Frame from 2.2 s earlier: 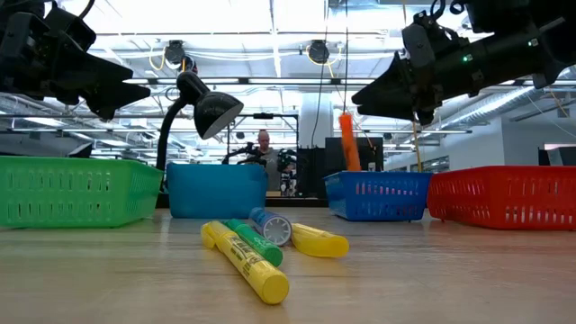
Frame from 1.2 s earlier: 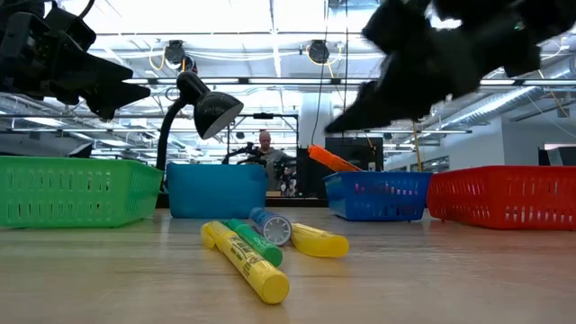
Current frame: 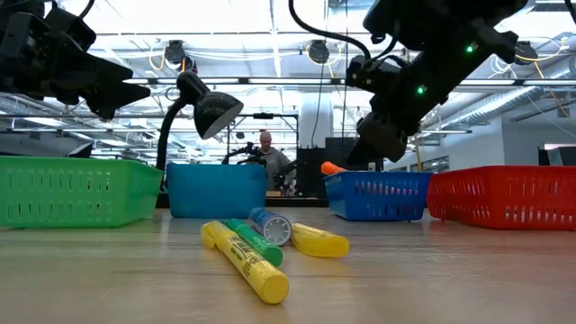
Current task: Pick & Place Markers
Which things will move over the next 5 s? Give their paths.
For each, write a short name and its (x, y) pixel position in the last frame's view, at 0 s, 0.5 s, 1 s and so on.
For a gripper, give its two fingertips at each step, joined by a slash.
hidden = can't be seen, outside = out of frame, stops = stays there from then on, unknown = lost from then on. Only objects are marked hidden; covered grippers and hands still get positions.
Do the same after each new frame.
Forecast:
purple marker: (270, 225) (270, 225) (270, 225) (270, 225) (270, 225) (278, 223) stops
yellow marker: (317, 240) (317, 240) (317, 240) (317, 240) (317, 240) (312, 236) (308, 233) stops
yellow marker: (245, 260) (245, 260) (245, 260) (245, 260) (245, 260) (202, 262) (168, 263) stops
green marker: (254, 241) (254, 241) (254, 241) (254, 241) (254, 241) (224, 242) (201, 243) stops
robot's right gripper: (355, 155)/(363, 143) (340, 150)/(347, 141) (348, 158)/(357, 146) (317, 124)/(319, 122) (318, 116)/(302, 119) (298, 232)/(275, 214) (338, 246)/(315, 233) (355, 268)/(343, 262) (349, 266)/(341, 261) (347, 265)/(340, 261) (344, 260)/(338, 256)

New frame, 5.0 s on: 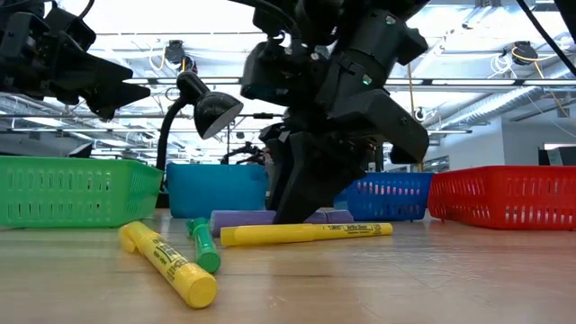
purple marker: (282, 222) (348, 141) (374, 99) (387, 127) (377, 149) (367, 170) stops
robot's left gripper: (151, 92)/(134, 75) (151, 92)/(134, 75) (151, 92)/(134, 75) (151, 92)/(134, 75) (151, 92)/(134, 75) (151, 92)/(134, 75) (151, 92)/(134, 75) (153, 65)/(138, 47) (149, 36)/(132, 9) (155, 55)/(142, 30) (172, 67)/(159, 38)
robot's right gripper: (342, 253)/(335, 250) (350, 132)/(347, 130) (361, 60)/(363, 64) (381, 112)/(384, 115) (369, 126)/(372, 129) (366, 122)/(373, 129) (372, 25)/(366, 38) (436, 12)/(423, 24) (474, 39)/(459, 49) (482, 67)/(468, 75) (474, 80)/(462, 86)

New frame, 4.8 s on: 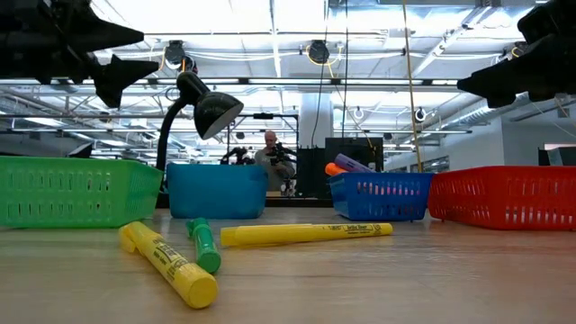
yellow marker: (305, 232) (305, 232) (305, 232) (305, 232) (305, 232) (308, 232) (296, 205) (222, 127) (134, 102) (74, 142) (65, 204)
green marker: (204, 244) (204, 244) (204, 244) (204, 244) (204, 244) (204, 244) (194, 243) stops
robot's left gripper: (159, 65)/(144, 37) (222, 61)/(208, 35) (336, 94)/(352, 79) (292, 220)/(314, 228) (279, 257)/(298, 276) (283, 268)/(287, 272) (289, 241)/(292, 243) (243, 120)/(244, 119) (116, 99)/(121, 100) (66, 146)/(73, 150) (77, 154)/(94, 164)
robot's right gripper: (474, 76)/(463, 82) (474, 79)/(462, 86) (471, 60)/(460, 69) (471, 56)/(460, 65) stops

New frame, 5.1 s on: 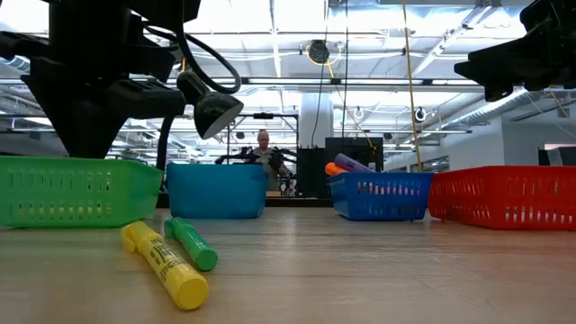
yellow marker: (165, 264) (165, 264) (165, 264) (165, 264) (165, 264) (168, 261) (185, 255) (210, 220) (201, 127) (152, 55) (88, 130)
robot's left gripper: (75, 153)/(94, 164) (120, 120)/(128, 129) (234, 69)/(211, 66) (242, 114)/(195, 104) (199, 203)/(101, 222) (172, 251)/(105, 269) (165, 291)/(139, 299) (183, 281)/(166, 287) (215, 83)/(206, 83) (139, 67)/(142, 67) (84, 134)/(90, 136)

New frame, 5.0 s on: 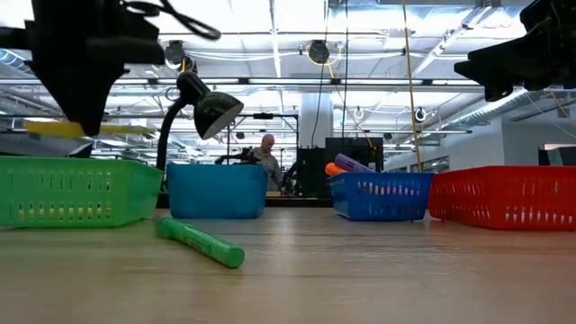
yellow marker: (88, 130) (72, 209) stops
green marker: (200, 241) (200, 241) (200, 241) (200, 241) (205, 241) (228, 239) (252, 237) (368, 234) (430, 236) stops
robot's left gripper: (84, 134)/(90, 136) (87, 144)/(102, 149) (131, 147)/(126, 151) (239, 103)/(220, 104) (216, 184)/(164, 194) (209, 248)/(174, 261) (211, 253)/(202, 256) (263, 86)/(262, 85) (255, 2)/outside (387, 93)/(385, 85) (398, 213)/(400, 220)

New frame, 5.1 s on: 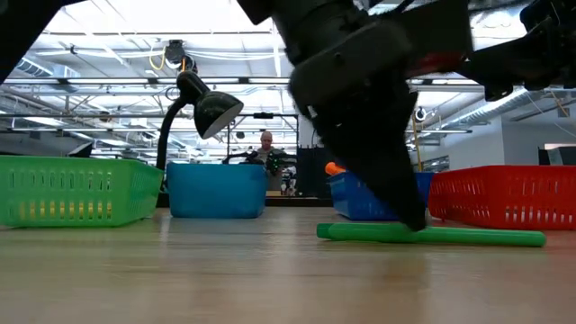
green marker: (430, 235) (430, 235) (432, 234) (351, 157) (191, 68) (121, 92) (85, 154) (76, 210) stops
robot's left gripper: (413, 212)/(416, 220) (444, 250)/(451, 252) (424, 258)/(425, 258) (374, 159)/(375, 159) (221, 84)/(221, 84) (145, 87)/(145, 88) (126, 168)/(128, 168) (122, 188)/(132, 187) (159, 75)/(168, 57) outside outside

